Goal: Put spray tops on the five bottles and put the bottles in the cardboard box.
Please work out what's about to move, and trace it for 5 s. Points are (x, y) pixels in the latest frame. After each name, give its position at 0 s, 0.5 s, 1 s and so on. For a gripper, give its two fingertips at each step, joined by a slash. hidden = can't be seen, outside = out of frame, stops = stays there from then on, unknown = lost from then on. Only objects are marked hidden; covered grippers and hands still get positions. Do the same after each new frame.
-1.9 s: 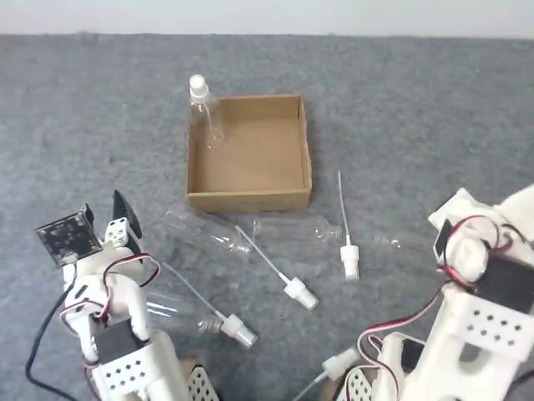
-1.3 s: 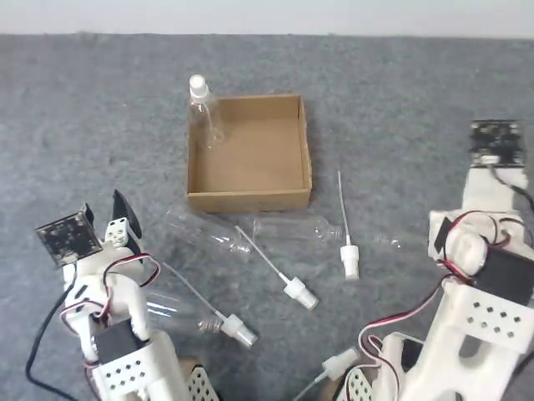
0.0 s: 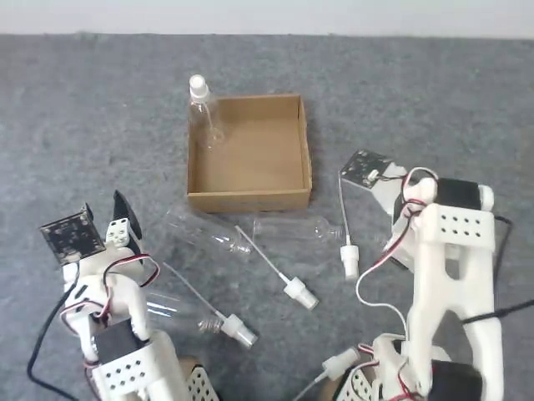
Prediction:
right gripper: (413, 266)/(436, 228) (411, 266)/(432, 229) (405, 268)/(424, 231) (403, 267)/(419, 234) (405, 265)/(418, 236) (390, 269)/(414, 246) (385, 271)/(407, 247) (380, 273)/(401, 248) (374, 273)/(396, 249) (360, 266)/(388, 247) (347, 263)/(380, 248)

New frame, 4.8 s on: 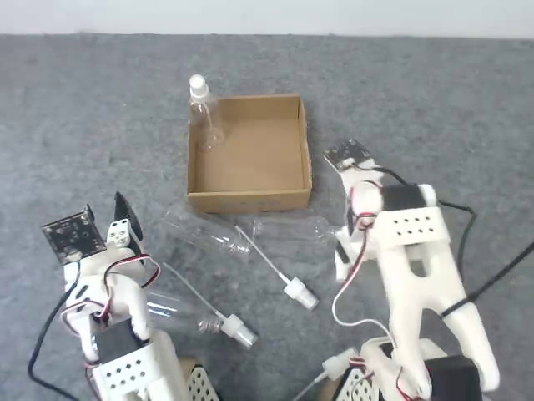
clear plastic bottle: hidden hidden (350, 280) (369, 261) (388, 241) (406, 222) (415, 221) (423, 219) stops
left gripper: (88, 204)/(117, 191) (88, 204)/(117, 191) (88, 204)/(117, 191) (102, 200)/(134, 192) (115, 197)/(150, 192) (128, 193)/(167, 192) (163, 218)/(193, 231) (198, 242)/(218, 269) (223, 278)/(225, 311) (234, 298)/(228, 330) (241, 312)/(231, 339)
right gripper: (351, 261)/(383, 246) (342, 264)/(376, 252) (332, 267)/(369, 258) (350, 247)/(388, 243) (367, 227)/(407, 227) (385, 206)/(426, 211) (393, 204)/(435, 211) (402, 202)/(444, 211) stops

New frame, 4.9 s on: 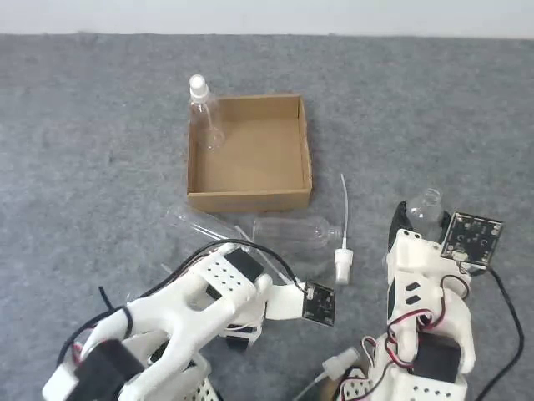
clear plastic bottle: (425, 219) (425, 217) (425, 217) (425, 217) (425, 217) (423, 217) (413, 216) (397, 218) (370, 223) (339, 227) (307, 232)
white spray top with tube: (222, 317) hidden hidden hidden hidden hidden (290, 171) (285, 158) (265, 161) (251, 163) (253, 158)
clear plastic bottle: hidden hidden (174, 317) (177, 307) stops
left gripper: (241, 311)/(231, 340) (239, 318)/(230, 333) (247, 303)/(240, 318) (256, 271)/(255, 287) (264, 226)/(272, 241) (274, 184)/(290, 198) (290, 155)/(313, 169) (287, 123)/(320, 135) (255, 127)/(293, 131) (232, 133)/(271, 132) (231, 130)/(270, 129)
right gripper: (404, 201)/(446, 211) (403, 200)/(445, 210) (403, 200)/(445, 210) (403, 200)/(445, 210) (403, 199)/(445, 210) (401, 199)/(443, 209) (390, 199)/(433, 208) (373, 202)/(416, 208) (345, 211)/(386, 208) (314, 220)/(353, 208) (282, 230)/(318, 209)

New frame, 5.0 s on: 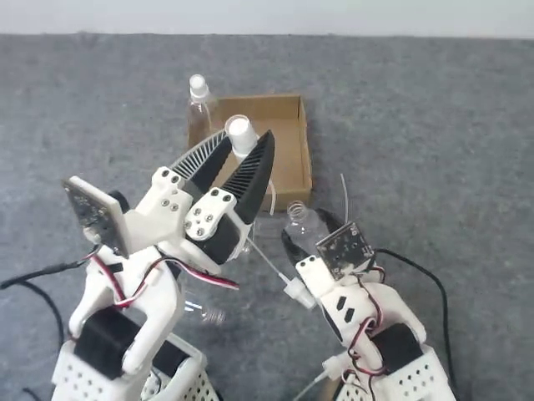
clear plastic bottle: (307, 232) (295, 232) (295, 232) (303, 227) (305, 220) (300, 215) (304, 213) (309, 212) (307, 214) (305, 213) (303, 211)
white spray top with tube: (253, 158) (259, 155) (265, 160) (269, 166) (271, 170) (274, 174) (282, 181) (291, 189) (293, 190) (294, 193) (295, 196)
left gripper: (231, 130)/(270, 129) (236, 127)/(276, 126) (244, 134)/(282, 132) (249, 140)/(285, 139) (251, 144)/(286, 143) (253, 147)/(288, 146) (260, 155)/(295, 154) (269, 164)/(305, 164) (272, 164)/(307, 165) (269, 158)/(305, 165) (262, 150)/(299, 161)
right gripper: (282, 230)/(318, 209) (270, 231)/(302, 207) (270, 230)/(301, 206) (278, 223)/(313, 202) (275, 209)/(311, 190) (264, 206)/(299, 180) (270, 205)/(305, 177) (277, 203)/(312, 175) (275, 205)/(310, 178) stops

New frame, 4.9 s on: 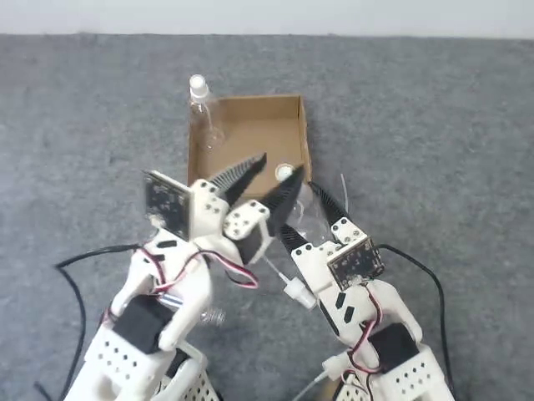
clear plastic bottle: (303, 211) (302, 211) (302, 211) (298, 213) (294, 215) (291, 216) (291, 216) (294, 216) (298, 216) (302, 216) (305, 204)
white spray top with tube: (295, 196) (295, 196) (295, 196) (297, 207) (299, 217) (301, 223) (301, 224) (304, 224) (308, 224) (311, 224) (312, 209)
left gripper: (266, 153)/(303, 165) (244, 140)/(282, 149) (190, 126)/(229, 127) (220, 143)/(255, 149) (249, 160)/(282, 171) (257, 166)/(288, 178) (232, 156)/(264, 163) (195, 161)/(226, 162) (154, 170)/(185, 165) (113, 179)/(143, 167) (82, 185)/(110, 167)
right gripper: (274, 206)/(308, 181) (274, 205)/(308, 181) (274, 205)/(308, 181) (270, 209)/(305, 185) (267, 214)/(301, 188) (266, 217)/(300, 191) (268, 217)/(302, 193) (272, 217)/(306, 195) (276, 218)/(310, 196) (280, 218)/(315, 197) (279, 203)/(316, 180)

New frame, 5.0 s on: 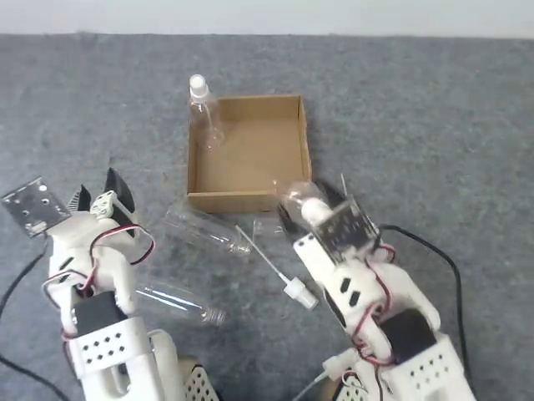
clear plastic bottle: (305, 204) (285, 167) (254, 149) (228, 142) (217, 143) (213, 144) hidden hidden (211, 128) stops
white spray top with tube: (312, 209) (290, 168) hidden hidden hidden hidden hidden hidden (209, 111) (211, 112) (212, 115)
right gripper: (279, 203)/(316, 180) (259, 172)/(295, 153) (229, 155)/(264, 135) (209, 150)/(242, 130) (199, 153)/(231, 132) (193, 151)/(225, 131) (190, 144)/(221, 124) (189, 141)/(221, 121) (189, 141)/(224, 120) (191, 144)/(230, 122) (192, 149)/(235, 125)

